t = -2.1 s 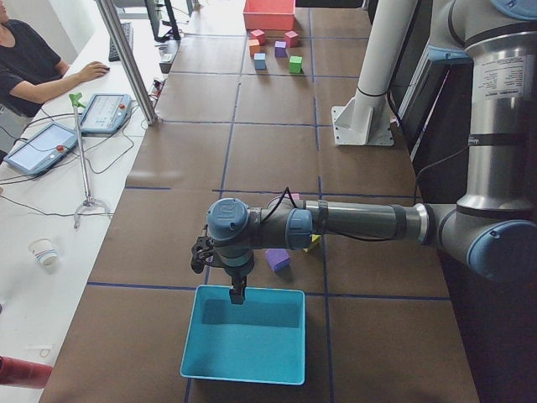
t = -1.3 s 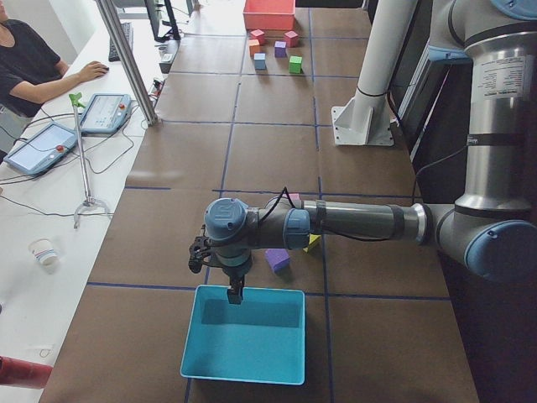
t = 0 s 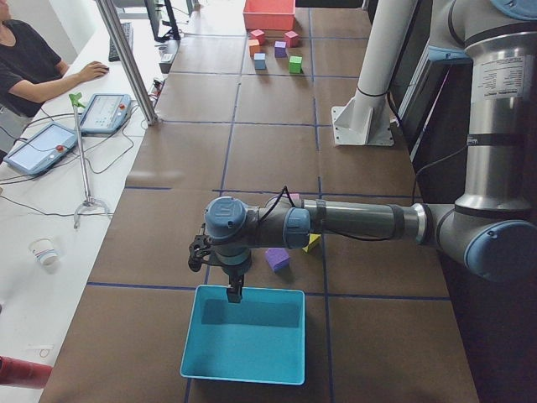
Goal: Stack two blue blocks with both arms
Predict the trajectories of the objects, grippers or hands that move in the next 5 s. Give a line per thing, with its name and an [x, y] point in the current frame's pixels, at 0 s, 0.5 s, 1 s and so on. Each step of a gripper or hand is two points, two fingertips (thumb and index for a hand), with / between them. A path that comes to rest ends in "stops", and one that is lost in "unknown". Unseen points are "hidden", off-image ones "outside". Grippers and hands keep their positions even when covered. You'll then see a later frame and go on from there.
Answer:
blue block: [260, 61] [260, 61] [260, 61] [260, 61] [260, 61] [260, 61] [260, 61] [260, 61] [260, 61] [260, 64] [259, 76]
hand on the right: [99, 65]/[109, 67] [106, 39]/[115, 40] [107, 31]/[116, 31] [105, 38]/[114, 38] [103, 49]/[112, 50] [100, 61]/[110, 62] [99, 65]/[109, 66] [84, 49]/[93, 50] [47, 30]/[53, 28] [11, 27]/[13, 21] [8, 27]/[8, 20]
robot's right gripper: outside outside [252, 7]/[250, 2] [253, 33]/[252, 27] [257, 47]/[256, 39] [260, 57]/[259, 48] [261, 62]/[260, 53] [259, 66]/[258, 57] [259, 65]/[258, 57] [255, 59]/[255, 53] [251, 64]/[250, 57]

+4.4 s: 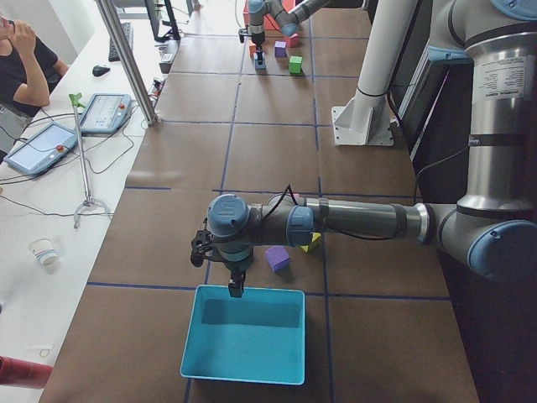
blue block: [260, 60] [259, 72] [258, 84] [257, 96] [258, 109] [259, 120] stops
hand on the right: [12, 27]/[14, 21] [8, 27]/[10, 20] [5, 27]/[5, 19] stops
robot's left gripper: [242, 289]/[247, 258] [242, 288]/[246, 257] [242, 288]/[246, 257] [242, 288]/[247, 258] [242, 288]/[247, 258] [242, 288]/[247, 258] [242, 288]/[247, 258] [239, 281]/[244, 251] [230, 228]/[243, 203] [233, 205]/[249, 186] [232, 213]/[245, 195]
robot's right gripper: [257, 62]/[256, 55] [251, 58]/[250, 52] [254, 88]/[255, 80] [259, 115]/[259, 106] [258, 123]/[258, 115] [258, 124]/[258, 116] [258, 124]/[259, 112] [257, 101]/[259, 89] [255, 67]/[256, 56] [244, 35]/[242, 25] [243, 12]/[239, 3]

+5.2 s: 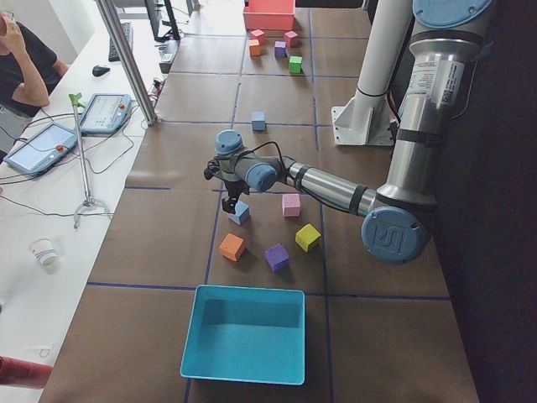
blue block: [238, 212] [238, 212] [238, 212] [238, 211] [238, 210] [237, 194] [234, 160] [238, 133] [247, 115] [250, 111] [253, 108]
robot's left gripper: [234, 213]/[247, 195] [231, 215]/[244, 198] [231, 217]/[243, 200] [234, 221]/[246, 204] [236, 217]/[244, 205] [235, 195]/[241, 185] [232, 157]/[237, 148] [240, 132]/[243, 123] [254, 111]/[256, 103] stops
robot's right gripper: [244, 7]/outside [245, 4]/outside [245, 3]/outside [245, 2]/outside [244, 2]/outside [247, 3]/outside [257, 3]/outside [262, 5]/outside outside stops

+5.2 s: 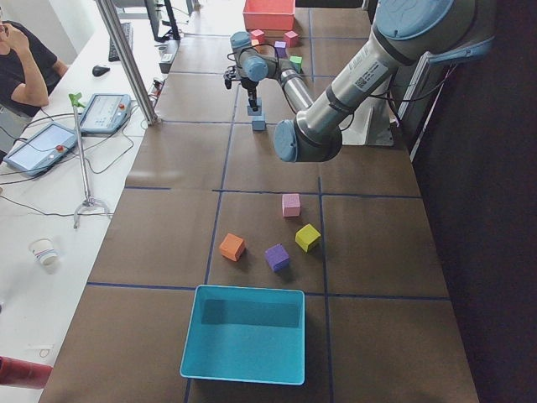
hand on the right: [4, 33]/[4, 23] [3, 33]/[3, 23] [2, 33]/[2, 23] [2, 33]/[2, 24] [2, 33]/[2, 25] [2, 34]/[2, 26] [6, 35]/[7, 29] [46, 46]/[54, 47] [59, 46]/[68, 48] [64, 64]/[72, 67] [67, 85]/[74, 90]
robot's left gripper: [256, 111]/[255, 103] [256, 112]/[256, 104] [259, 113]/[259, 106] [259, 114]/[259, 107] [259, 115]/[259, 107] [259, 114]/[259, 107] [259, 116]/[259, 103] [259, 113]/[259, 100] [261, 104]/[261, 90] [262, 116]/[263, 100] [244, 150]/[250, 133]

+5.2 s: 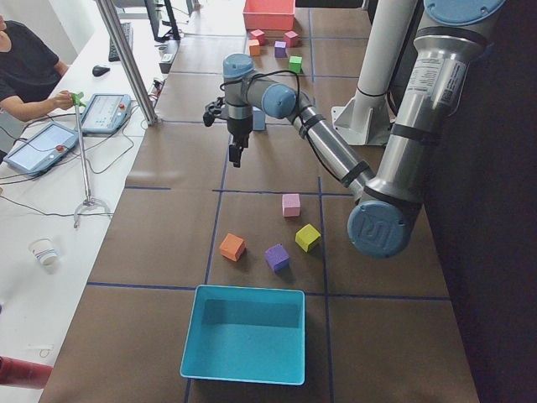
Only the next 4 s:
robot's left gripper: [237, 168]/[244, 150] [223, 237]/[233, 212] [226, 289]/[234, 259] [232, 303]/[238, 272] [236, 311]/[240, 279] stops

